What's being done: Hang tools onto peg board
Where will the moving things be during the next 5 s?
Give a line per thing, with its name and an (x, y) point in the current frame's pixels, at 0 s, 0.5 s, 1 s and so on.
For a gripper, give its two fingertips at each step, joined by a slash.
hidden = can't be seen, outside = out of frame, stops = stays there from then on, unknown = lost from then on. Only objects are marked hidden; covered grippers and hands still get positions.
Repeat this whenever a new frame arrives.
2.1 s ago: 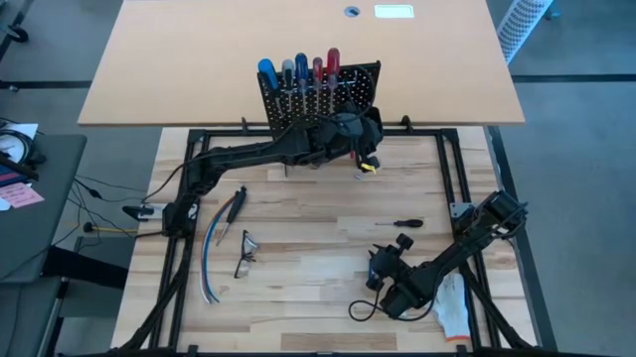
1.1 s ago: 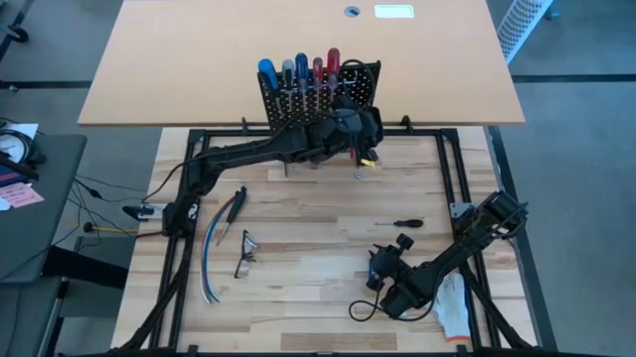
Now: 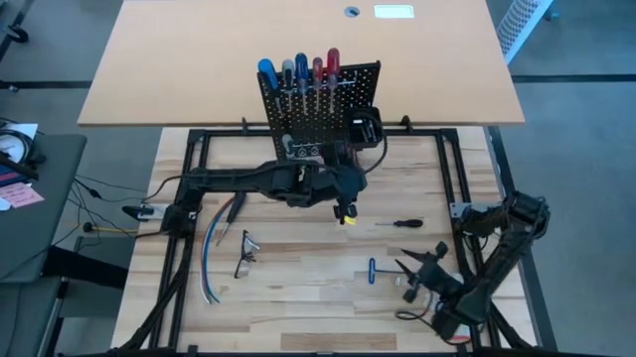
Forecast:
robot's left gripper: (354, 164)/(358, 181) (339, 185)/(343, 201) (305, 222)/(308, 238) (269, 239)/(273, 253) (256, 229)/(258, 243) (239, 227)/(241, 240) (252, 223)/(253, 237) (253, 232)/(251, 243) (255, 238)/(251, 247) (254, 244)/(252, 247) (256, 245)/(256, 246)

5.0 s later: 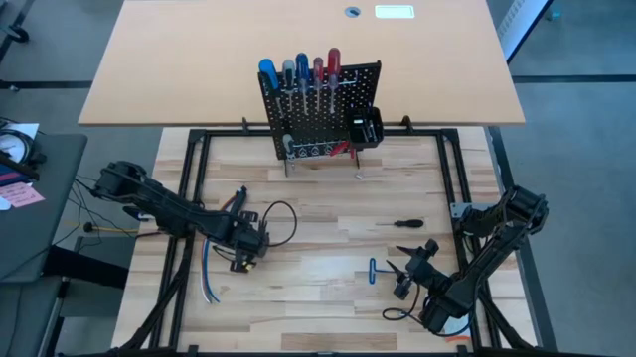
silver bolt: hidden hidden hidden hidden (388, 185) (392, 175) (390, 171) (383, 161) hidden hidden hidden
robot's left gripper: (256, 245)/(255, 246) (270, 236)/(270, 237) (307, 233)/(307, 235) (343, 201)/(344, 203) (388, 182)/(388, 184) (386, 176)/(387, 177) (383, 168)/(383, 170) (374, 159)/(375, 161) (376, 145)/(376, 147) (375, 119)/(375, 121) (369, 115)/(371, 124)
robot's right gripper: (387, 259)/(396, 246) (387, 260)/(396, 246) (387, 260)/(396, 246) (385, 258)/(395, 245) (386, 261)/(395, 247) (386, 260)/(394, 246) (384, 269)/(392, 256) stops

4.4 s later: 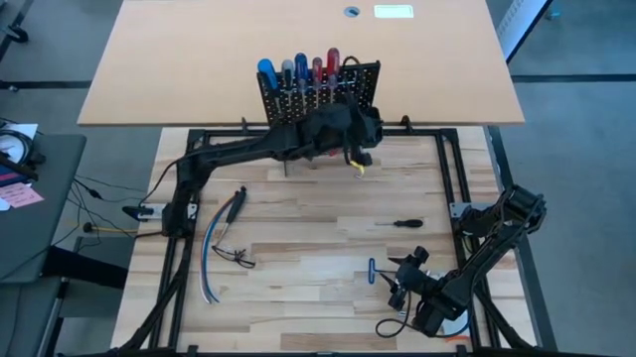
robot's left gripper: (377, 120)/(377, 122) (370, 116)/(372, 123) (372, 123)/(375, 134) (363, 188)/(364, 199) (342, 232)/(343, 242) (313, 243)/(318, 252) (310, 235)/(315, 245) (314, 233)/(319, 242) stops
robot's right gripper: (381, 273)/(389, 258) (381, 272)/(389, 258) (381, 272)/(389, 257) (376, 275)/(383, 260) (372, 268)/(379, 253) (365, 257)/(374, 243) (358, 248)/(368, 236) (355, 243)/(366, 232) stops

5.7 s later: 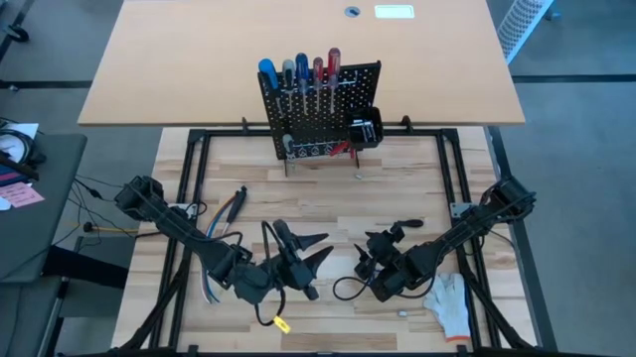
robot's left gripper: (327, 234)/(332, 245) (331, 249)/(334, 261) (337, 275)/(337, 287) (321, 282)/(321, 293) (322, 278)/(322, 289) (320, 276)/(321, 287) (320, 276)/(321, 287) (319, 276)/(320, 287) (319, 276)/(320, 286) stops
robot's right gripper: (354, 243)/(365, 232) (354, 243)/(365, 232) (350, 259)/(359, 246) (394, 342)/(392, 323) (394, 309)/(396, 292) (396, 291)/(400, 271) (397, 292)/(401, 274) (397, 293)/(399, 274) (395, 286)/(396, 278) (371, 244)/(373, 236) (354, 122)/(359, 117)

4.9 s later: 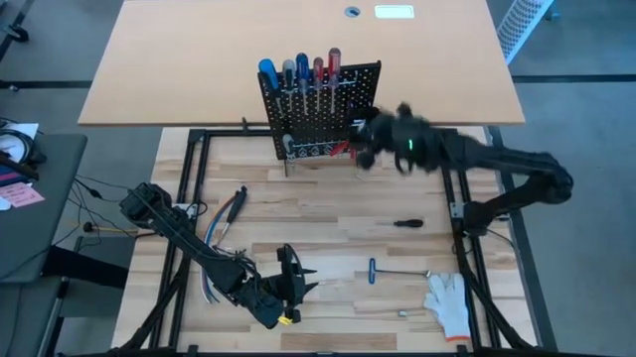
robot's left gripper: (316, 272)/(318, 282) (316, 272)/(318, 282) (315, 275)/(316, 286) (320, 271)/(323, 282) (333, 266)/(335, 276) (336, 261)/(337, 272) (336, 257)/(336, 268) (336, 261)/(337, 271) (331, 257)/(332, 267) (329, 262)/(330, 273) (328, 262)/(329, 273)
robot's right gripper: (356, 131)/(361, 125) (347, 122)/(356, 112) (366, 136)/(375, 121) (395, 252)/(396, 236) (415, 320)/(413, 305) (412, 330)/(412, 312) (395, 318)/(398, 301) (401, 313)/(402, 305) (405, 306)/(405, 306) (421, 324)/(416, 310) (424, 331)/(417, 317)

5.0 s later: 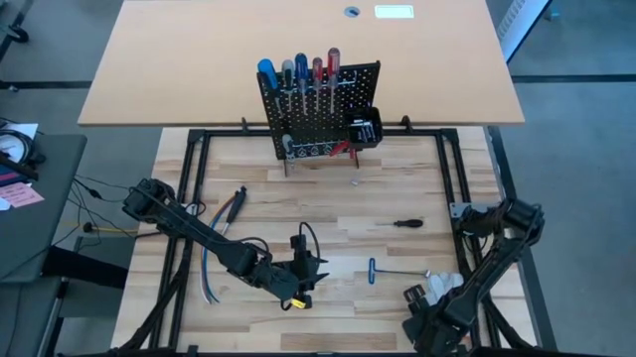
robot's left gripper: (328, 262)/(329, 273) (328, 262)/(329, 272) (310, 249)/(312, 258) stops
robot's right gripper: (424, 331)/(417, 317) (421, 322)/(419, 318) (390, 296)/(389, 293) (357, 189)/(358, 186) (365, 126)/(368, 121) (363, 132)/(370, 122) (387, 252)/(387, 242) (426, 288)/(434, 272) (424, 284)/(432, 266) (425, 282)/(429, 270) (417, 285)/(419, 280)

